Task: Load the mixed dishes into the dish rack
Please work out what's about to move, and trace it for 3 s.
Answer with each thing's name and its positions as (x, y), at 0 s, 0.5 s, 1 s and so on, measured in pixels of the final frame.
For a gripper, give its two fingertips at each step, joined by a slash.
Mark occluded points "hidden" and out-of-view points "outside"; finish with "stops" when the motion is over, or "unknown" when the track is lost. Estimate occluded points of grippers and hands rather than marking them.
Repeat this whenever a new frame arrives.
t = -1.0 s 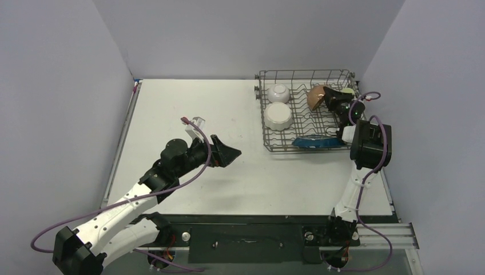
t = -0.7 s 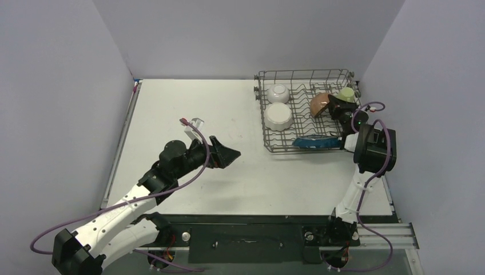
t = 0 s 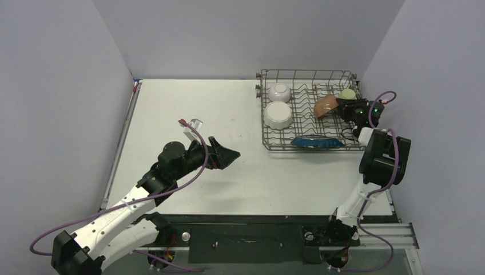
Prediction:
brown bowl: (327, 106) (327, 113) (329, 118) stops
robot's left gripper: (225, 151)/(239, 153) (224, 151)/(238, 153) (223, 152)/(236, 154) (205, 141)/(223, 145) (170, 128)/(192, 131) (132, 127)/(156, 130) (124, 127)/(148, 130)
robot's right gripper: (337, 101)/(337, 105) (342, 113)/(343, 117) (350, 121)/(355, 127) (345, 111)/(357, 117) (333, 117)/(355, 122) (353, 135)/(380, 141) (362, 136)/(389, 144)

